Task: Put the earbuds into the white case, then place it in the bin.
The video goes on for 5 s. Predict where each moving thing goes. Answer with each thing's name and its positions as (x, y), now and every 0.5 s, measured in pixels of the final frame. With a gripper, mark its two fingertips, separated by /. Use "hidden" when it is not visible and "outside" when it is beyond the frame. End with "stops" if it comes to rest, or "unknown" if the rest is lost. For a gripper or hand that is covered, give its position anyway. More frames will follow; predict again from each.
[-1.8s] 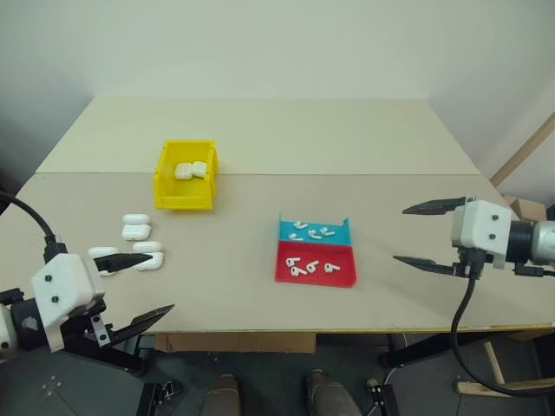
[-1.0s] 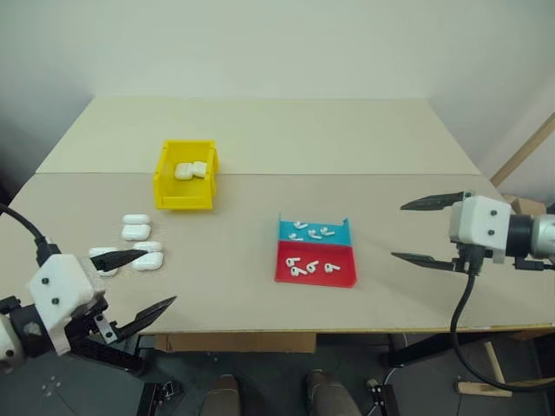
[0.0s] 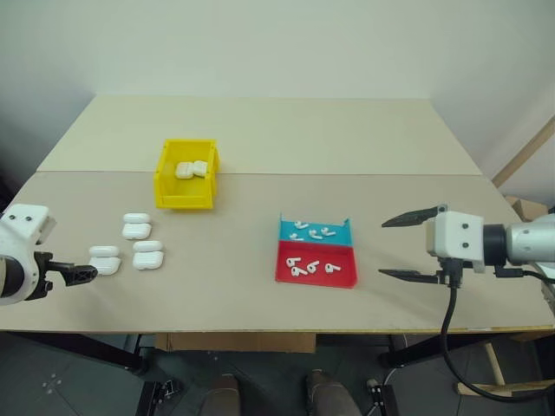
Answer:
white earbud case: (104, 261) (104, 261) (104, 261) (104, 261) (104, 259) (103, 257) (152, 219) (206, 216) (225, 236) (229, 251) (232, 253)
left gripper: (54, 265)/(97, 272) (71, 270)/(110, 276) (80, 270)/(118, 272) (87, 269)/(123, 270) (89, 267)/(121, 267) (90, 265)/(119, 264) (144, 220)/(172, 233) (201, 211)/(227, 235) (222, 227)/(245, 256) (226, 240)/(246, 273) (230, 242)/(250, 275)
right gripper: (381, 225)/(378, 270) (382, 233)/(379, 277) (383, 233)/(380, 277) (384, 233)/(380, 277) (385, 233)/(380, 277) (385, 232)/(380, 277) (382, 222)/(378, 268) (357, 223)/(359, 271) (332, 237)/(337, 279) (321, 249)/(329, 282) (323, 253)/(329, 276)

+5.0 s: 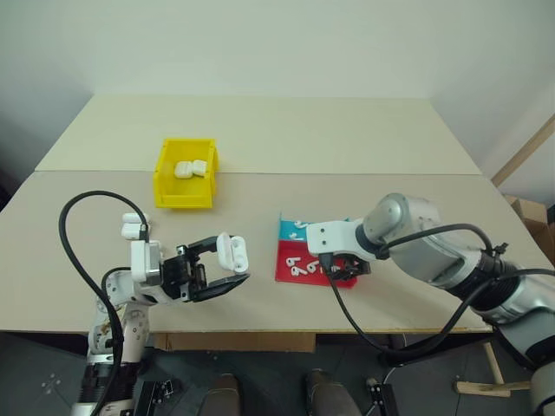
white earbud case: (232, 253) (232, 254) (232, 255) (231, 256) (236, 254) (252, 247) (268, 240) (275, 237) stops
white earbud: (331, 268) (331, 268) (331, 268) hidden hidden hidden (283, 215) (281, 217) (277, 221) (276, 224) (278, 227)
left gripper: (230, 242)/(250, 275) (229, 242)/(249, 276) (229, 243)/(249, 276) (228, 244)/(247, 277) (234, 242)/(254, 276) (250, 234)/(270, 271) (266, 225)/(286, 266) (272, 222)/(292, 263) stops
right gripper: (323, 253)/(329, 276) (323, 257)/(329, 274) (324, 260)/(329, 273) (326, 263)/(330, 272) (321, 251)/(324, 262) (304, 232)/(304, 246) (286, 213)/(284, 231) (277, 207)/(274, 226) (273, 211)/(270, 230) (272, 215)/(269, 233) (276, 209)/(272, 236)

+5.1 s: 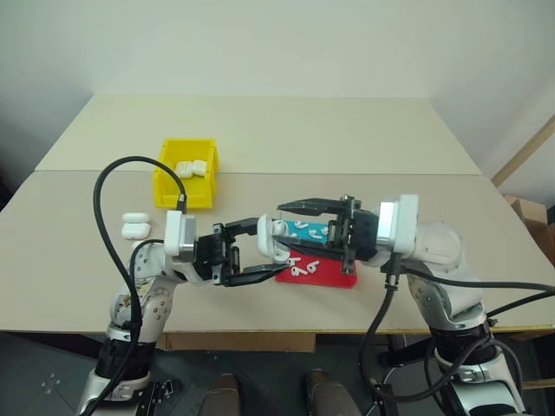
white earbud case: (273, 238) (252, 237) (234, 258) (235, 264) (236, 264) (236, 263) (236, 263) (236, 262) (248, 245) (259, 229) (282, 222)
white earbud: (278, 227) (257, 228) (238, 249) (238, 254) (240, 254) (240, 252) (240, 253) (240, 251) (251, 234) (263, 218) (285, 211)
white earbud: (327, 231) hidden (327, 231) (327, 231) hidden hidden hidden hidden hidden (336, 161) (336, 166)
left gripper: (271, 224)/(290, 265) (250, 224)/(268, 261) (232, 244)/(248, 280) (233, 250)/(249, 285) (234, 250)/(251, 285) (234, 248)/(251, 284) (234, 249)/(251, 284) (234, 247)/(250, 283) (245, 231)/(263, 267) (256, 215)/(277, 250) (277, 208)/(298, 247)
right gripper: (277, 207)/(272, 237) (304, 197)/(299, 223) (319, 206)/(318, 225) (320, 218)/(323, 232) (321, 223)/(323, 237) (322, 224)/(324, 237) (323, 227)/(325, 236) (323, 227)/(325, 236) (329, 191)/(327, 203) (335, 155)/(330, 171) (336, 157)/(327, 177)

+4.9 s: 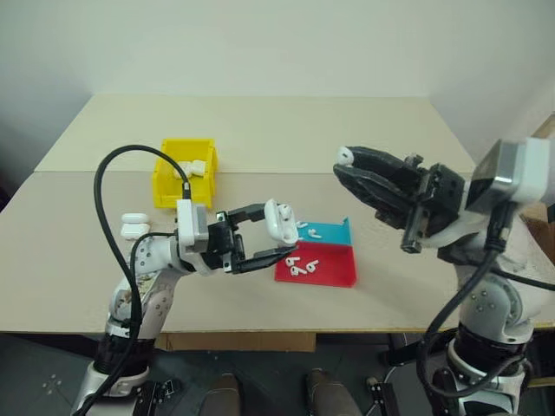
white earbud: (344, 157) (305, 202) (293, 222) (291, 229) (292, 230) (292, 230) (296, 223) stops
right gripper: (343, 148)/(334, 168) (304, 194)/(298, 213) (293, 214)/(287, 233) (290, 221)/(285, 239) (290, 218)/(284, 245) (313, 184)/(304, 218) (275, 170)/(273, 174) (266, 194)/(265, 199) (272, 207)/(271, 212) (282, 198)/(281, 202) (262, 202)/(262, 207)

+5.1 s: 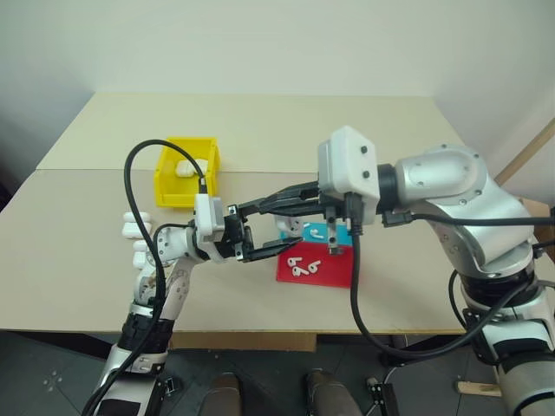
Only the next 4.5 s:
white earbud case: (288, 217) (288, 219) (290, 216) (292, 219) (291, 220) (281, 203) (216, 118) (191, 160) (197, 181) (198, 185)
left gripper: (284, 204)/(304, 238) (284, 206)/(303, 242) (286, 203)/(304, 239) (288, 205)/(305, 241) (288, 206)/(304, 242) (276, 190)/(293, 222) (201, 114)/(234, 129) (180, 160)/(205, 167) (180, 157)/(216, 159) (199, 201)/(223, 228)
right gripper: (258, 205)/(258, 209) (277, 206)/(277, 211) (280, 186)/(279, 192) (259, 203)/(260, 208) (263, 211)/(264, 215) (286, 151)/(285, 156) (318, 172)/(317, 175) (331, 179)/(330, 182) (339, 186)/(339, 189) (365, 227)/(364, 231)

